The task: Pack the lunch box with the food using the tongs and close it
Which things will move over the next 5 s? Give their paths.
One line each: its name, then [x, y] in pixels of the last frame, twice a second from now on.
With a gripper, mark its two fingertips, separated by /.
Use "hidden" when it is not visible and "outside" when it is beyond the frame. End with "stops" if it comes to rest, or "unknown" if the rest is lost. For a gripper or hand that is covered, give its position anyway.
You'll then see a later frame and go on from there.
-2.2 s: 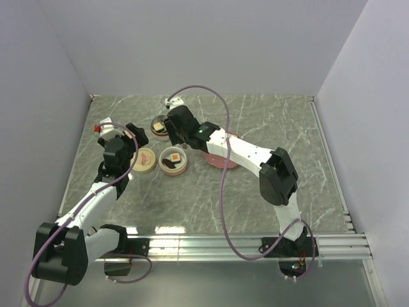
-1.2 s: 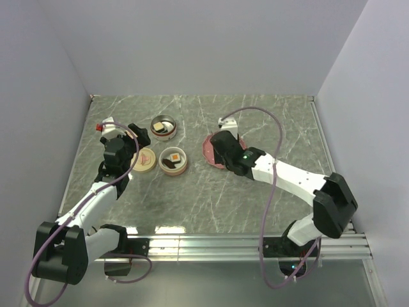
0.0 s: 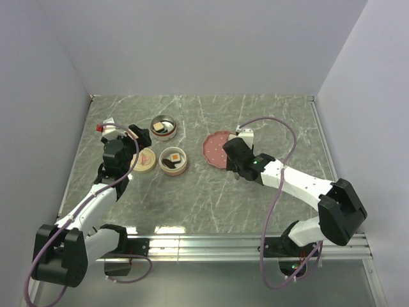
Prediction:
metal tongs: [235, 157] [233, 159] [230, 155] [219, 143] [198, 133] [186, 132] [179, 133] [178, 134] [178, 134] [182, 134] [207, 137]
black and white sushi piece: [232, 138] [231, 138] [227, 135] [213, 124] [189, 116] [175, 116] [166, 118] [166, 121] [167, 125] stops
robot's right gripper: [231, 162]/[242, 162] [229, 165]/[238, 164] [229, 163]/[236, 163] [220, 149]/[226, 149] [196, 139]/[202, 137] [182, 139]/[188, 137] [178, 138]/[183, 136] [178, 140]/[184, 138] [176, 140]/[185, 136] [178, 140]/[187, 136] [197, 142]/[207, 139]

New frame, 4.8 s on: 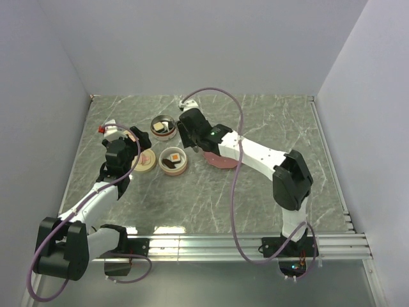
metal tongs: [187, 133] [236, 144] [259, 155] [267, 159] stops
robot's left gripper: [128, 141]/[146, 133] [129, 140]/[147, 133] [129, 139]/[147, 131] [129, 139]/[147, 131] [129, 138]/[147, 131] [129, 139]/[147, 131] [129, 147]/[146, 137] [133, 156]/[149, 146] [135, 163]/[148, 155] [142, 156]/[142, 156] [141, 153]/[141, 153]
robot's right gripper: [185, 139]/[194, 136] [230, 151]/[240, 150] [253, 161]/[263, 163] [261, 164]/[272, 167] [256, 167]/[272, 170] [256, 162]/[274, 167] [240, 141]/[257, 142] [227, 142]/[243, 141] [225, 141]/[240, 139] stops

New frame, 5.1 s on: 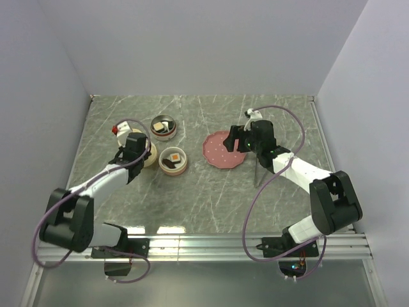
cream lid with pink tab: [144, 154] [158, 145] [172, 155] [176, 155] [173, 158] stops
robot's left gripper: [141, 151]/[141, 151] [156, 145]/[156, 145] [170, 152]/[170, 152] [173, 151]/[173, 151] [171, 152]/[171, 152] [171, 155]/[171, 155] [170, 158]/[170, 158] [169, 159]/[169, 159] [171, 159]/[173, 158] [165, 163]/[177, 159] [154, 156]/[168, 151]

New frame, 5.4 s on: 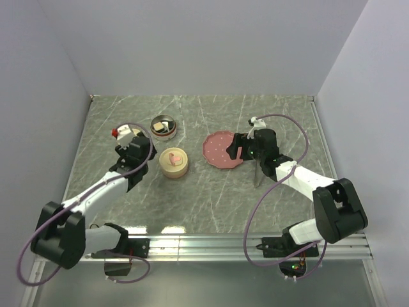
cream lid with pink tab: [131, 139] [131, 139] [132, 140] [132, 141] [133, 140] [134, 140] [139, 139] [146, 125] [157, 119] [160, 123] [163, 123]
robot's left gripper: [135, 153]/[148, 145] [127, 147]/[139, 138] [129, 137]/[139, 129] [133, 139]/[139, 134] [134, 138]/[136, 137] [135, 138]/[136, 138] [140, 137]/[140, 136] [147, 128]/[148, 128] [160, 115]/[161, 115] [162, 123]/[162, 123] [166, 120]/[167, 120]

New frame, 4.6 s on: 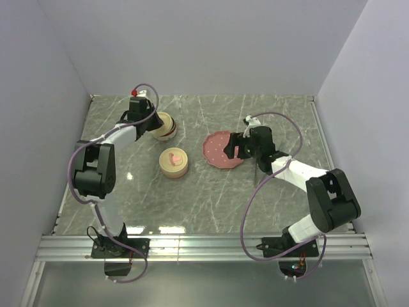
cream lid with pink tab: [173, 161] [173, 161] [173, 161] [173, 161] [173, 161] [173, 161] [173, 161] [174, 162] [181, 165] [191, 167] [193, 168]
cream lid with pink tab: [160, 124] [164, 122] [164, 123] [162, 125] [160, 125] [160, 125] [155, 136] [150, 153] [156, 157] [164, 160] [165, 162]
round pink lunch container: [174, 164] [174, 164] [174, 164] [174, 164] [174, 164] [174, 164] [174, 164] [175, 165] [182, 168] [191, 171] [193, 172]
round steel-lined lunch container: [164, 127] [164, 127] [163, 127] [162, 128] [160, 128] [160, 128] [156, 139] [150, 156] [156, 160] [164, 164] [165, 165]
robot's left gripper: [162, 123]/[163, 123] [167, 121]/[167, 121] [167, 122]/[168, 122] [162, 124]/[163, 124] [160, 126]/[160, 125] [161, 125]/[161, 125] [156, 138]/[156, 137] [152, 154]/[152, 153] [157, 159]/[158, 159] [166, 162]/[166, 162] [166, 164]/[167, 164]

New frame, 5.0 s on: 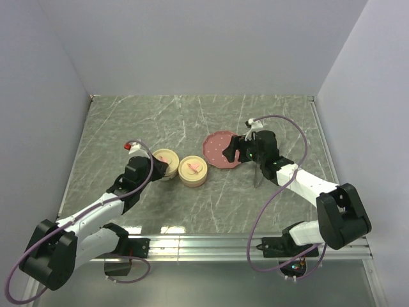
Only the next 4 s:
robot's left gripper: [166, 164]/[167, 164] [168, 164]/[168, 164] [162, 167]/[162, 167] [163, 165]/[164, 165] [163, 163]/[163, 163] [163, 163]/[166, 162] [159, 163]/[167, 159] [133, 155]/[146, 148] [117, 149]/[131, 138]
robot's right gripper: [223, 152]/[238, 149] [223, 152]/[237, 150] [222, 153]/[237, 150] [222, 153]/[237, 150] [222, 153]/[237, 150] [222, 153]/[236, 150] [221, 153]/[236, 150] [226, 152]/[242, 150] [254, 148]/[273, 153]

